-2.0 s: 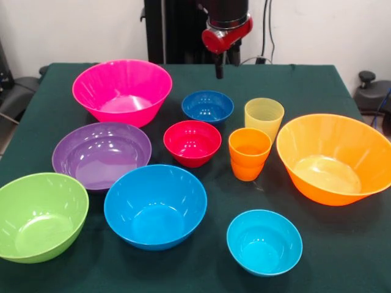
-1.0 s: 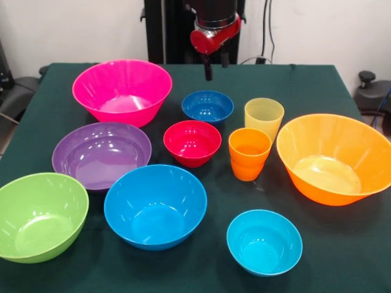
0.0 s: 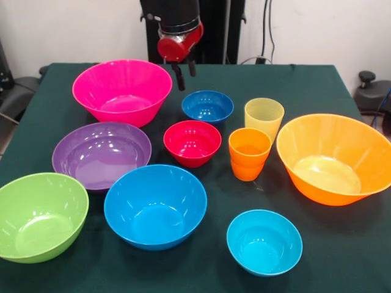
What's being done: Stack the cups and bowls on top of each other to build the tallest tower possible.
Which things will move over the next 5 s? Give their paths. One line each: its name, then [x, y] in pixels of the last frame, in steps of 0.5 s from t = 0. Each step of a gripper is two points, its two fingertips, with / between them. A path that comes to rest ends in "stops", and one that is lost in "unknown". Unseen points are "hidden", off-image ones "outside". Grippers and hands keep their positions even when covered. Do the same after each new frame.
gripper: [195, 75]/[187, 85] [190, 79]/[183, 90] [180, 70]/[170, 81] [160, 23]/[147, 33] [144, 39]/[131, 47] [136, 69]/[125, 78] [133, 83]/[122, 92] [125, 95]/[115, 104] [124, 105]/[114, 115] [133, 111]/[124, 122] [154, 121]/[147, 131]

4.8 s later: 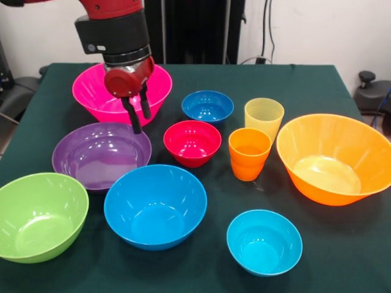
gripper: [147, 116]/[140, 127] [156, 125]/[150, 135] [155, 132]/[150, 141] [162, 136]/[158, 145] [154, 141]/[152, 148] [148, 143]/[149, 148] [151, 143]/[151, 149] [191, 138]/[183, 149] [216, 140]/[202, 151] [202, 146]/[185, 154] [134, 135]/[112, 142]

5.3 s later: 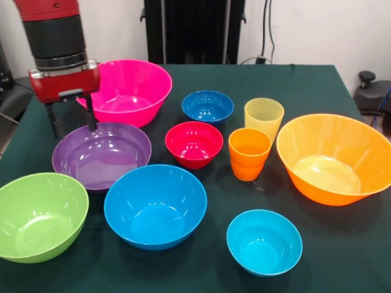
gripper: [92, 131]/[68, 137] [88, 137]/[63, 143] [99, 141]/[74, 148] [95, 147]/[69, 154] [88, 154]/[61, 162] [69, 165]/[42, 172] [65, 169]/[40, 175] [56, 157]/[32, 164] [50, 145]/[28, 154] [50, 143]/[29, 152] [51, 114]/[34, 126]

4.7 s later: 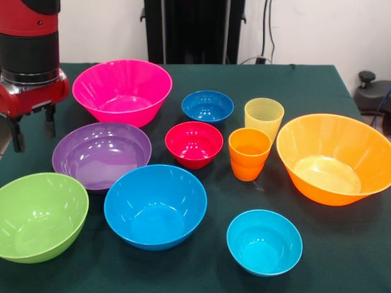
gripper: [51, 140]/[29, 149] [51, 108]/[35, 120] [55, 99]/[44, 112] [75, 106]/[62, 116] [87, 106]/[75, 116] [93, 115]/[80, 125] [96, 121]/[86, 131] [100, 135]/[92, 144] [98, 149]/[94, 160] [80, 152]/[81, 163] [59, 145]/[62, 156]

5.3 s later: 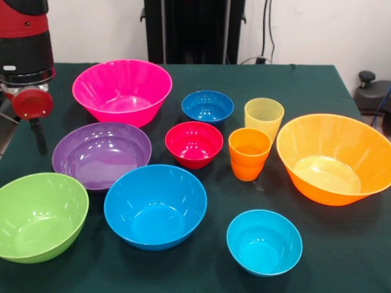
gripper: [46, 140]/[49, 150] [33, 135]/[39, 145] [26, 121]/[38, 129] [22, 103]/[37, 110] [35, 103]/[49, 109] [80, 96]/[77, 107] [83, 124]/[62, 132] [57, 129]/[32, 132] [43, 126]/[18, 128] [70, 113]/[47, 116] [114, 90]/[94, 94]

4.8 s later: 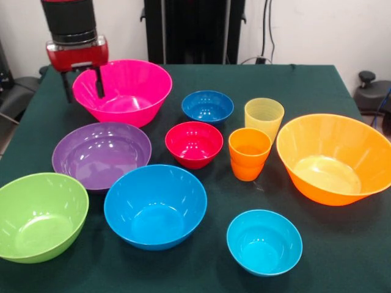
gripper: [100, 99]/[79, 102] [117, 91]/[98, 96] [123, 96]/[105, 101] [126, 101]/[109, 108] [137, 101]/[120, 110] [153, 103]/[136, 113] [159, 103]/[143, 114] [143, 95]/[126, 105] [115, 75]/[97, 84] [99, 78]/[78, 86] [89, 93]/[68, 102]

